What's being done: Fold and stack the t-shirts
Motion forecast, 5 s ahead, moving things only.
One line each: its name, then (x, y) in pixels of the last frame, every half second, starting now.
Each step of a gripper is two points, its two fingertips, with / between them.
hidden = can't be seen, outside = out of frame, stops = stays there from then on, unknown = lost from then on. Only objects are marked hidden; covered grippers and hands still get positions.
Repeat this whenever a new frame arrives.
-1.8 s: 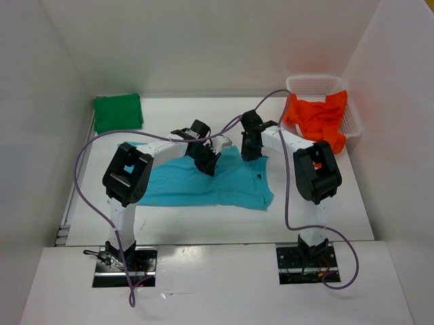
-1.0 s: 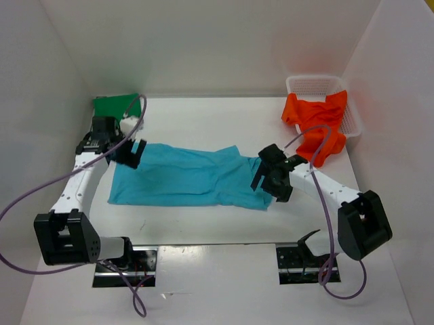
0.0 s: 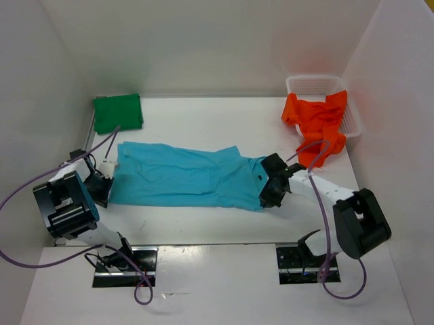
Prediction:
turquoise t-shirt: (189, 178) (189, 179) (189, 179) (189, 179) (189, 181) (188, 185) (189, 188) (191, 190) stops
robot's left gripper: (106, 206)/(106, 206) (92, 199)/(110, 202) (97, 195)/(114, 195) (95, 188)/(113, 189) (106, 196)/(117, 197) (114, 198)/(114, 198) (105, 207)/(112, 209) (90, 169)/(106, 172) (116, 158)/(129, 158) (121, 159)/(135, 158) (130, 159)/(130, 159)
robot's right gripper: (262, 206)/(262, 206) (265, 202)/(265, 202) (265, 201)/(265, 201) (265, 201)/(265, 201) (265, 199)/(265, 199) (268, 202)/(268, 202) (262, 208)/(273, 211) (241, 170)/(253, 172) (230, 158)/(241, 158) (230, 158)/(243, 158) (233, 160)/(233, 160)

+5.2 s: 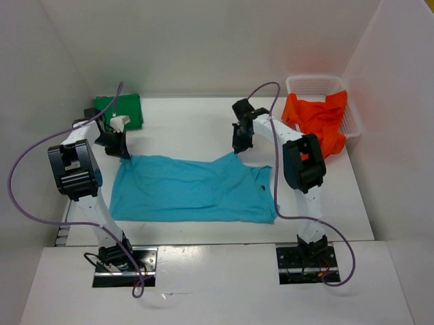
robot's left gripper: (130, 158)/(130, 158) (127, 169)/(127, 169) (120, 185)/(130, 192) (123, 171)/(133, 174) (129, 181)/(129, 181) (125, 183)/(128, 185) (120, 181)/(129, 183) (126, 185)/(127, 185) (127, 195)/(133, 203) (119, 186)/(128, 193) (118, 195)/(123, 198)
robot's right gripper: (236, 153)/(236, 153) (248, 150)/(248, 150) (255, 174)/(255, 174) (256, 176)/(256, 176) stops

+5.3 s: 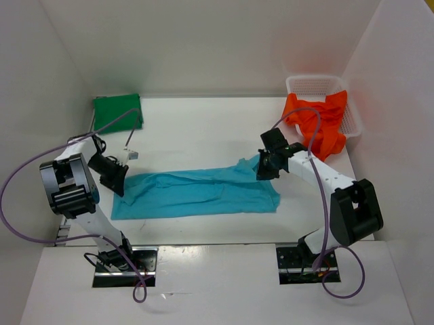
turquoise t-shirt: (197, 193) (196, 179) (196, 176) (196, 182) (197, 182) (198, 177) stops
robot's left gripper: (123, 195)/(123, 195) (115, 143)/(115, 143) (112, 139)/(112, 139) (117, 160)/(117, 160) (121, 134)/(121, 134) (120, 138)/(131, 142) (128, 155)/(134, 156) (127, 163)/(134, 163) (121, 139)/(130, 139) (123, 146)/(132, 145) (127, 146)/(136, 145)
robot's right gripper: (258, 178)/(258, 178) (257, 121)/(257, 121) (256, 113)/(256, 113) (257, 139)/(257, 139) (251, 130)/(251, 130) (244, 117)/(244, 117) (243, 118)/(243, 118) (244, 123)/(244, 123) (245, 125)/(245, 125) stops

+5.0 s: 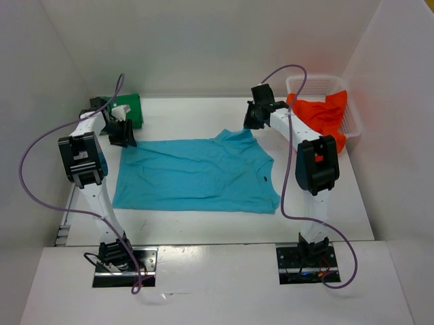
turquoise t-shirt: (199, 175) (199, 175) (199, 173) (199, 173) (199, 173) (199, 173) (199, 173) (199, 174) (197, 178) (196, 165) (197, 173)
robot's left gripper: (127, 146)/(136, 146) (125, 148)/(134, 149) (121, 141)/(134, 143) (124, 139)/(134, 141) (127, 160)/(137, 160) (123, 131)/(136, 133) (129, 140)/(136, 141) (128, 145)/(128, 145) (119, 149)/(119, 149) (121, 125)/(121, 125) (122, 152)/(122, 152)
robot's right gripper: (246, 127)/(246, 127) (247, 127)/(247, 127) (251, 115)/(251, 115) (252, 109)/(252, 109) (251, 113)/(251, 113) (250, 115)/(250, 115) (251, 115)/(251, 115) (254, 119)/(254, 119) (262, 143)/(262, 143) (263, 113)/(263, 113) (258, 152)/(258, 152)

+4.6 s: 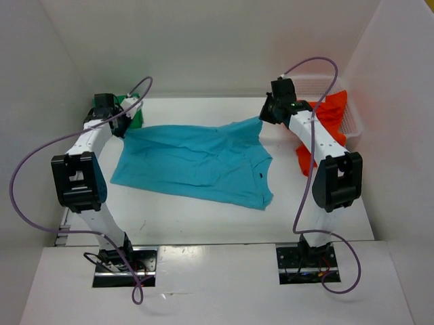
turquoise t-shirt: (196, 162) (197, 174) (197, 176) (195, 177) (193, 178) (190, 176) (185, 168) (184, 173) (184, 177) stops
robot's left gripper: (123, 130)/(123, 130) (121, 157)/(121, 157) (120, 162)/(120, 162) (121, 163)/(121, 163) (118, 160)/(118, 160) (118, 136)/(118, 136) (127, 126)/(127, 126) (122, 137)/(122, 137) (116, 151)/(116, 151) (115, 158)/(115, 159) (92, 134)/(103, 144)
robot's right gripper: (262, 118)/(262, 118) (254, 159)/(254, 159) (253, 178)/(253, 178) (248, 187)/(248, 187) (248, 193)/(248, 193) (245, 175)/(245, 175) (250, 145)/(250, 145) (237, 184)/(237, 184) (241, 196)/(241, 196) (234, 203)/(241, 205) (233, 199)/(242, 202)

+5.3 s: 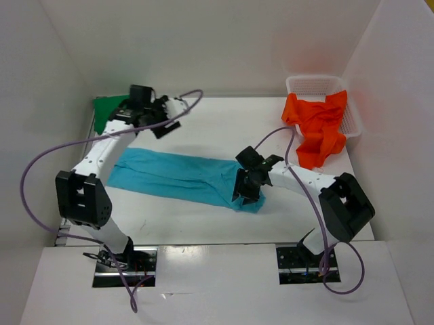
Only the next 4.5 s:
robot's left gripper: (162, 115)/(169, 130) (220, 164)/(220, 180) (221, 170)/(223, 181) (220, 175)/(221, 182) (225, 176)/(225, 177) (222, 178)/(223, 181) (221, 182)/(221, 182) (219, 180)/(219, 180) (217, 180)/(217, 180) (211, 179)/(211, 179)
robot's right gripper: (233, 200)/(242, 203) (237, 203)/(244, 205) (246, 192)/(253, 196) (252, 188)/(259, 192) (251, 191)/(258, 195) (246, 199)/(254, 203) (238, 203)/(244, 206) (233, 207)/(237, 208) (235, 204)/(235, 204) (226, 211)/(226, 211)

